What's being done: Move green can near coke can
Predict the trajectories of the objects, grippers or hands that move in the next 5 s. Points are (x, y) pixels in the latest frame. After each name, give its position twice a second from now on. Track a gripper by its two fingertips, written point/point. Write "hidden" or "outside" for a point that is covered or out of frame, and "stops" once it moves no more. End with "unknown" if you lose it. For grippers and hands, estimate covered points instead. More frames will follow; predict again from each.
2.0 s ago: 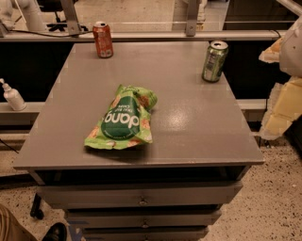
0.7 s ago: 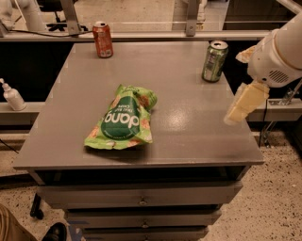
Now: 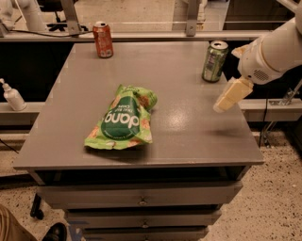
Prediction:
green soda can: (215, 62) (215, 62) (215, 62) (215, 62) (215, 62) (214, 62) (210, 62) (202, 58) (196, 48) (192, 34) (182, 29)
robot gripper: (217, 109)/(233, 52) (215, 98)/(235, 45) (213, 91)/(238, 41) (213, 83)/(243, 41) (207, 77)/(239, 44) (200, 73)/(227, 49) (195, 70)/(206, 57) (188, 67)/(198, 54) (183, 57)/(193, 45) (178, 43)/(188, 32) (169, 38)/(179, 27)

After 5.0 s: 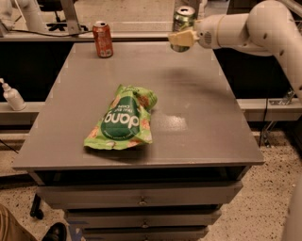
green soda can: (182, 29) (162, 28) (149, 30) (139, 33) (129, 35) (129, 37) (128, 37) (123, 39) (122, 40) (122, 42) (122, 44)
robot gripper: (169, 38)/(179, 27) (151, 37)/(160, 27) (138, 38)/(146, 28) (128, 41)/(135, 30) (118, 44)/(125, 32) (119, 45)/(124, 34) (118, 45)/(123, 34) (113, 47)/(119, 36) (112, 48)/(118, 37) (112, 50)/(118, 37) (109, 55)/(119, 35)

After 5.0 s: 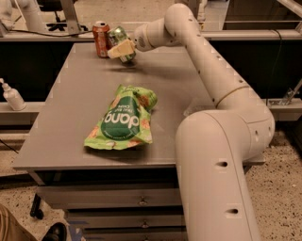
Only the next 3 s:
green soda can: (122, 44) (111, 50) (93, 58) stops
robot gripper: (109, 55)/(119, 35) (110, 56)/(121, 33) (111, 56)/(123, 33) (115, 56)/(126, 33) (120, 54)/(131, 31) (135, 42)/(146, 20) (148, 29)/(159, 8)

